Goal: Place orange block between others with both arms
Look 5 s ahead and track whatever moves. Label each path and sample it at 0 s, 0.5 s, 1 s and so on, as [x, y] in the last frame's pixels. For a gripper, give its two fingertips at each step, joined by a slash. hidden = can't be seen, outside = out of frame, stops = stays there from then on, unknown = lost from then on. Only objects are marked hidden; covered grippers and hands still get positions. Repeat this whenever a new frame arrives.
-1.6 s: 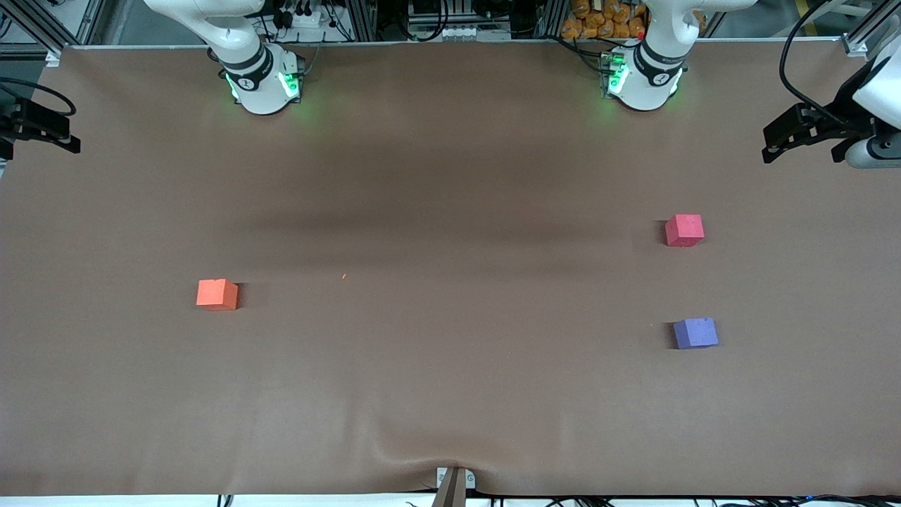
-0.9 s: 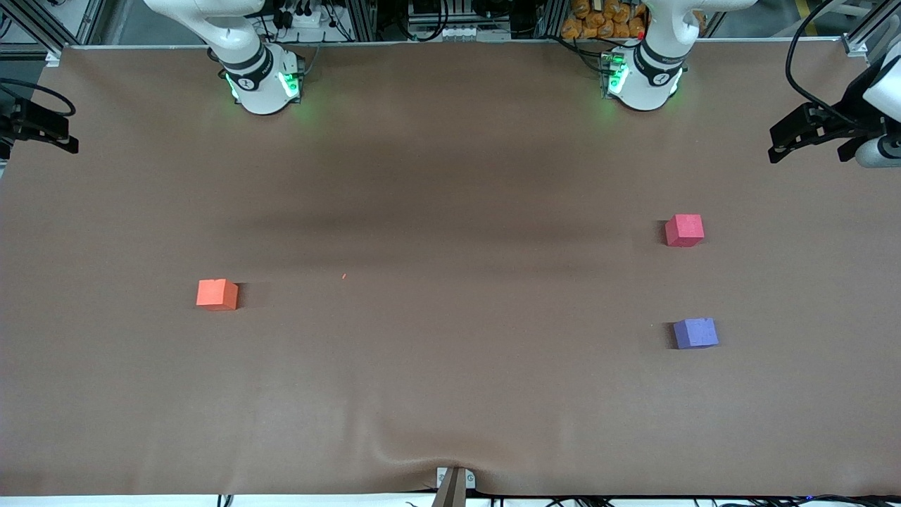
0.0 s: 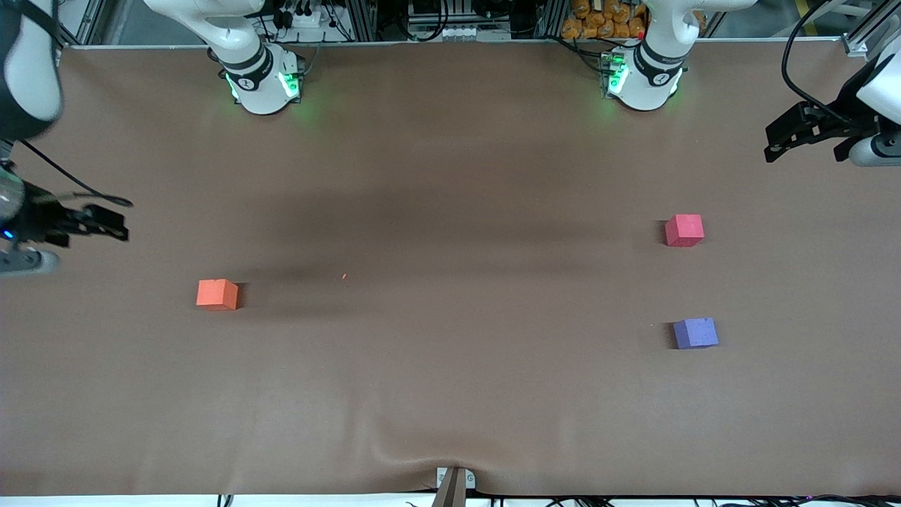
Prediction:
orange block: [217, 294] [217, 294] [217, 294] [217, 294] [218, 296] [225, 302] [332, 290] [424, 263] [462, 253] [474, 251] [476, 254]
robot's left gripper: [769, 158]/[833, 156] [766, 158]/[829, 156] [763, 160]/[827, 158] [763, 160]/[826, 159] [762, 162]/[825, 161] [755, 169]/[817, 168] [747, 169]/[810, 169] [745, 169]/[808, 169] [709, 172]/[770, 176] [613, 204]/[666, 211] [530, 212]/[579, 213]
robot's right gripper: [69, 242]/[124, 236] [135, 280]/[179, 275] [174, 293]/[213, 289] [194, 297]/[230, 294] [201, 298]/[232, 296] [209, 307]/[231, 304] [316, 292]/[339, 289] [421, 255]/[443, 254] [458, 248]/[479, 249] [453, 249]/[489, 249] [375, 258]/[416, 258]

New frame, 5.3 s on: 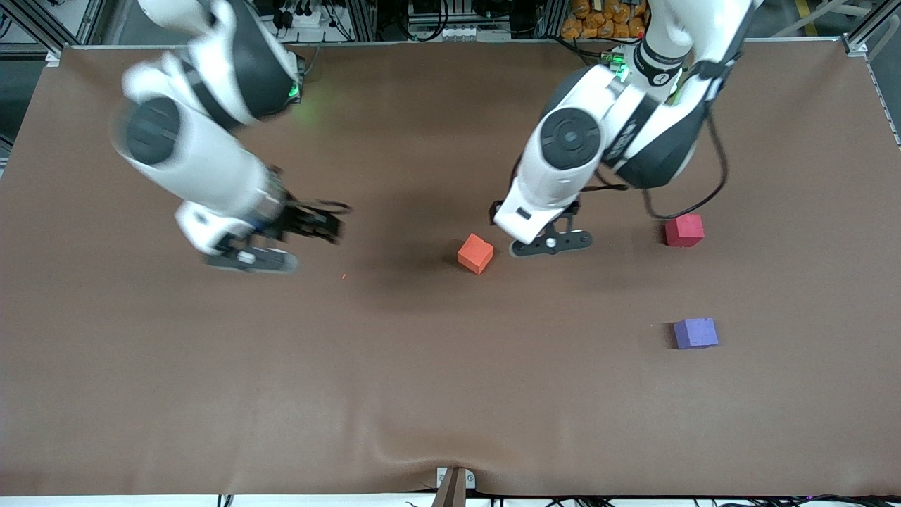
orange block: [476, 254] [476, 254] hidden hidden hidden [476, 262] [498, 275] [555, 288] [612, 288] [641, 285] [670, 282]
robot's left gripper: [506, 224]/[551, 217] [475, 255]/[509, 233] [465, 261]/[490, 233] [468, 266]/[488, 236] [466, 270]/[485, 240] [470, 269]/[482, 250] [489, 285]/[503, 268] [549, 296]/[568, 281] [622, 293]/[644, 284] [682, 287]/[705, 284] [685, 283]/[706, 283]
robot's right gripper: [285, 236]/[333, 238] [137, 195]/[190, 193] [72, 183]/[127, 178] [26, 173]/[89, 169] [35, 173]/[96, 168] stops

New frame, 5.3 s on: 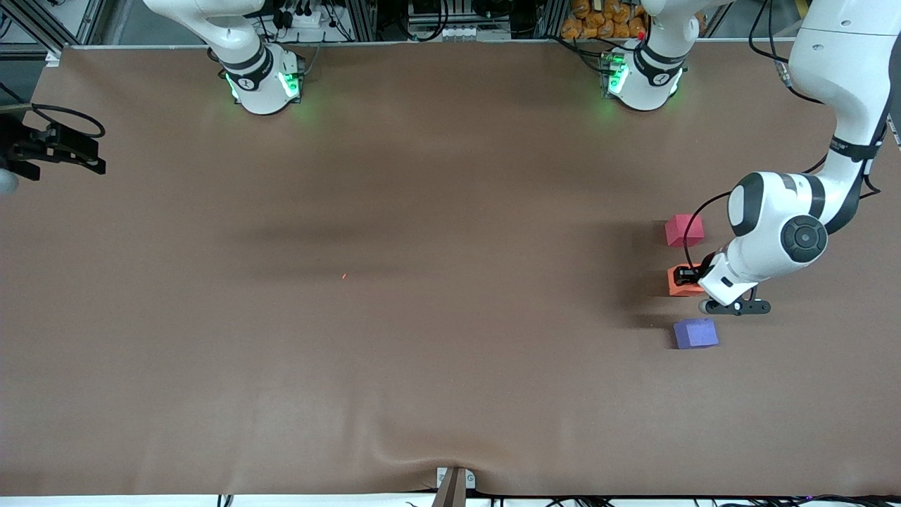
robot's left gripper: [680, 282]/[701, 282] [680, 283]/[702, 282] [685, 282]/[707, 282] [684, 283]/[705, 282] [684, 285]/[706, 284] [684, 287]/[706, 287] [684, 288]/[705, 288] [681, 294]/[719, 293] [694, 292]/[739, 292] [717, 265]/[772, 265] [733, 212]/[794, 212]

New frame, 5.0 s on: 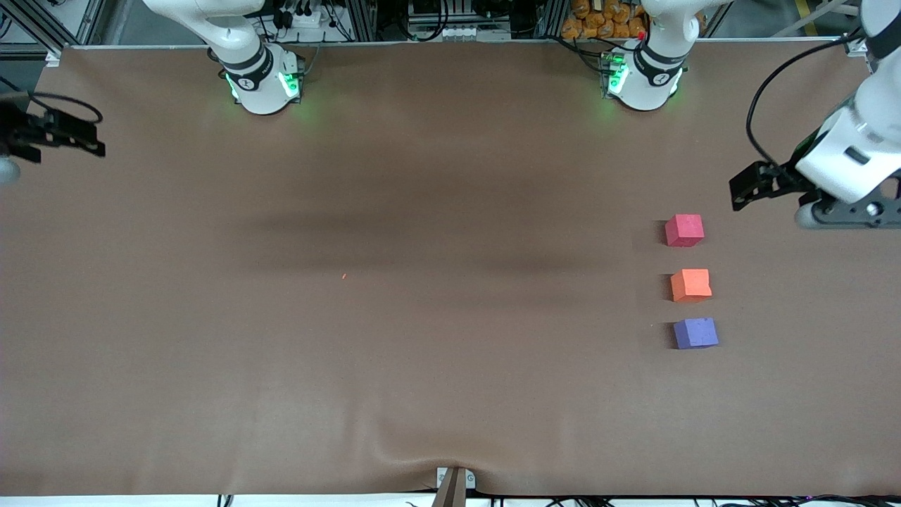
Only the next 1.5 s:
robot's left gripper: [735, 208]/[797, 208] [750, 185]/[814, 183] [751, 172]/[811, 168] [749, 159]/[808, 157]
robot's right gripper: [43, 158]/[102, 152] [17, 113]/[81, 107] stops

